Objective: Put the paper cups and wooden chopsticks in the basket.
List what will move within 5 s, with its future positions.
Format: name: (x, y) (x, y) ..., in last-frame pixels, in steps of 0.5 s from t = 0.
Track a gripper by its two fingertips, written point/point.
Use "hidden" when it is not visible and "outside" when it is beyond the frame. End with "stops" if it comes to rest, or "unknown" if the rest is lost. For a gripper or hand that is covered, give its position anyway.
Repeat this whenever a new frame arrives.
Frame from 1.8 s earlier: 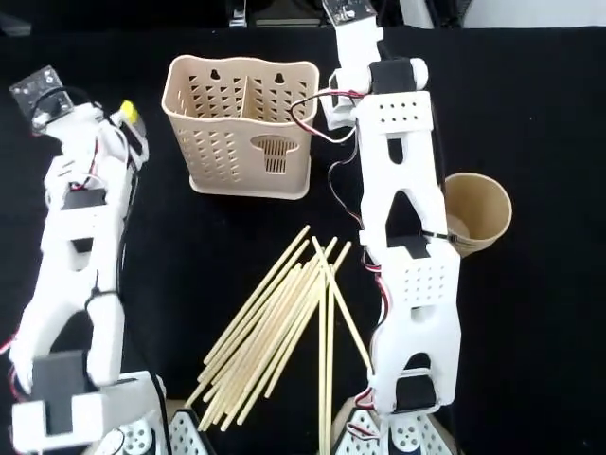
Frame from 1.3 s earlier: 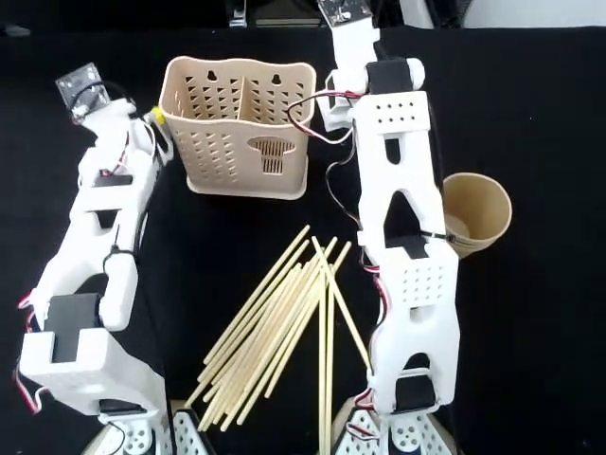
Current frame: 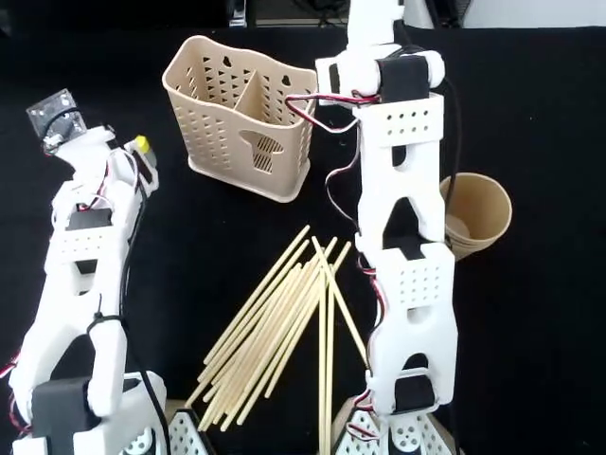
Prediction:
beige plastic basket: (242, 120) (235, 120) (226, 119) (229, 127) (236, 141) (246, 150) (256, 159) (263, 163) stops
left gripper: (133, 147)/(142, 139) (137, 171)/(147, 164) (141, 187)/(151, 181) (141, 187)/(151, 181) (140, 187)/(149, 182) (136, 189)/(145, 183) (132, 190)/(142, 184) (131, 191)/(140, 185) (131, 191)/(140, 185) (127, 196)/(136, 191) (125, 198)/(134, 193)
right gripper: (328, 87)/(354, 83) (313, 92)/(347, 86) (288, 100)/(318, 93) (284, 106)/(305, 100) (300, 109)/(313, 105) (311, 116)/(323, 112) (321, 122)/(333, 119) (325, 123)/(343, 118) (364, 115)/(392, 111) (444, 139)/(477, 142) (477, 169)/(510, 176)

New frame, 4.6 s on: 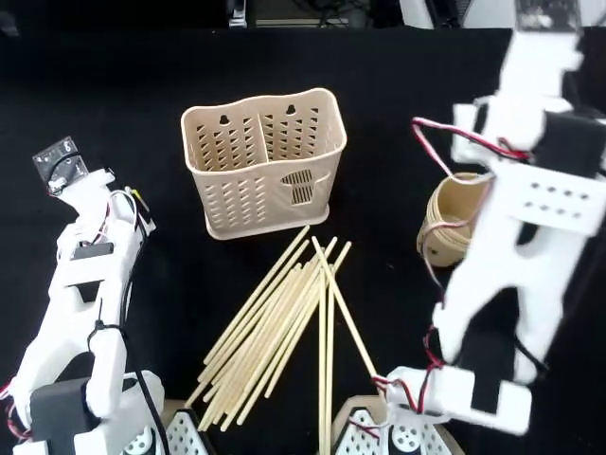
stack of brown paper cups: (466, 219) (466, 219) (466, 219) (466, 219) (458, 219) (443, 181) (425, 124) (393, 87) (342, 93) (325, 118) (314, 124)
left gripper: (125, 198)/(134, 193) (125, 198)/(134, 193) (125, 199)/(135, 194) (127, 200)/(136, 195) (127, 200)/(136, 195) (134, 178)/(151, 173) (144, 144)/(174, 138) (158, 128)/(194, 123) (181, 150)/(213, 150) (201, 152)/(219, 152) (202, 152)/(219, 152)
right gripper: (468, 152)/(502, 157) (480, 175)/(513, 183) (487, 193)/(519, 203) (481, 200)/(510, 209) (477, 207)/(492, 213) (467, 179)/(479, 182) (454, 133)/(466, 134) (425, 100)/(439, 100) (374, 102)/(389, 98) (353, 119)/(369, 116) (343, 119)/(363, 114)

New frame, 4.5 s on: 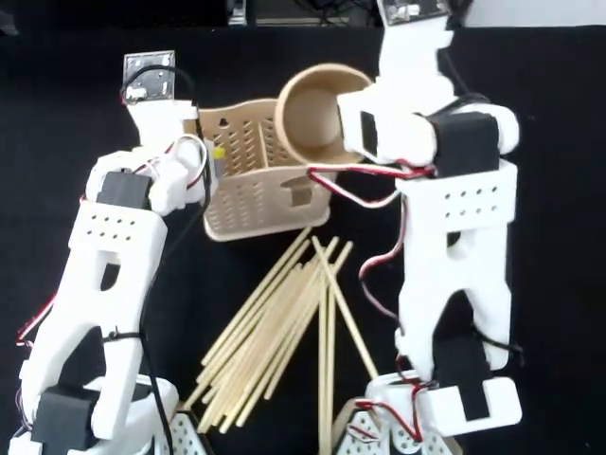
stack of brown paper cups: (326, 118) (314, 124) (303, 130) stops
left gripper: (201, 152)/(219, 152) (202, 152)/(219, 152) (202, 152)/(219, 152) (198, 149)/(219, 149) (171, 118)/(208, 115) (119, 149)/(152, 142) (95, 224)/(117, 218) (122, 272)/(141, 268) (128, 282)/(147, 278) (127, 286)/(146, 283) (129, 287)/(148, 283)
right gripper: (354, 119)/(369, 116) (344, 119)/(363, 114) (334, 119)/(357, 112) (369, 109)/(398, 102) (417, 129)/(448, 129) (425, 158)/(455, 160) (406, 212)/(435, 210) (357, 285)/(385, 275) (320, 310)/(347, 297) (320, 311)/(344, 299) (324, 310)/(340, 302)

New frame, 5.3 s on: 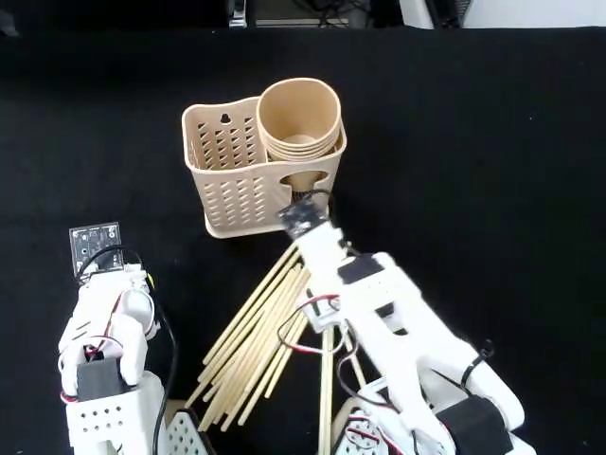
wooden chopstick: (344, 323) (358, 310) (372, 283) (387, 238) (401, 192) (353, 123) (267, 75) (223, 79) (223, 109) (217, 133) (216, 147)
wooden chopstick: (324, 362) (345, 342) (366, 308) (385, 254) (404, 199) (351, 127) (269, 78) (227, 82) (225, 112) (224, 136) (231, 149)
right gripper: (327, 310)/(338, 304) (343, 285)/(355, 281) (360, 250)/(372, 248) (377, 202)/(390, 201) (395, 155)/(407, 154) (347, 62)/(368, 57) (258, 11)/(281, 8) (211, 26)/(230, 23) (208, 66)/(225, 62) (236, 79)/(255, 68) (285, 125)/(309, 111)

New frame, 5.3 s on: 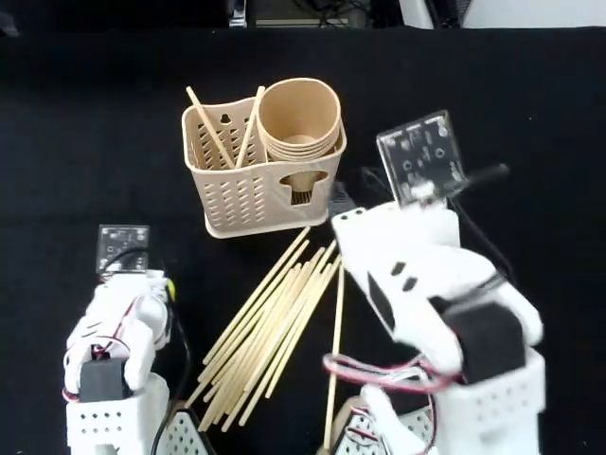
wooden chopstick: (257, 295) (257, 295) (257, 295) (257, 295) (257, 295) (255, 296) (252, 300) (250, 300) (237, 301) (222, 305) (222, 304)
wooden chopstick: (254, 311) (254, 311) (254, 311) (254, 311) (254, 311) (253, 312) (250, 315) (250, 312) (247, 309) (241, 313) (241, 313)
pair of wooden chopsticks: (264, 324) (264, 324) (264, 324) (264, 324) (263, 324) (261, 324) (256, 322) (257, 317) (259, 311) stops
small bundle of wooden chopsticks: (252, 345) (252, 345) (252, 345) (251, 345) (246, 345) (240, 345) (237, 342) (242, 334) (248, 323) stops
wooden chopstick: (267, 343) (267, 343) (267, 343) (266, 343) (264, 343) (259, 343) (254, 340) (262, 336) (292, 341) (318, 354) (318, 354)
left gripper: (142, 286)/(169, 286) (170, 287)/(199, 294) (199, 287)/(228, 301) (223, 290)/(253, 310) (229, 303)/(260, 323) (235, 316)/(263, 334) (240, 323)/(253, 333) (247, 315)/(259, 325) (257, 304)/(271, 315) (253, 304)/(273, 319) (246, 307)/(269, 324)
right gripper: (335, 182)/(364, 171) (350, 214)/(378, 206) (365, 246)/(392, 241) (378, 271)/(405, 270) (385, 272)/(411, 271) (390, 273)/(417, 273) stops

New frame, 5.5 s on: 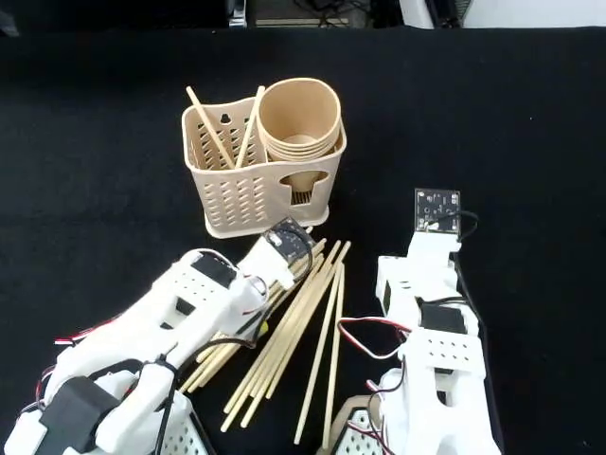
wooden chopstick: (222, 303) (213, 293) stops
wooden chopstick: (241, 313) (227, 296) stops
small bundle of wooden chopsticks: (249, 324) (263, 310) (257, 302) (256, 292) (258, 277) (246, 257) (227, 227) (207, 197) (211, 158) (214, 119) (217, 81)
left gripper: (239, 309)/(264, 329) (247, 312)/(258, 321) (251, 300)/(259, 308) (256, 287)/(263, 294) (255, 274)/(262, 280) (239, 258)/(247, 264) (215, 238)/(224, 243) (191, 218)/(201, 222) (199, 160)/(209, 163) (206, 102)/(217, 104) (213, 45)/(225, 45)

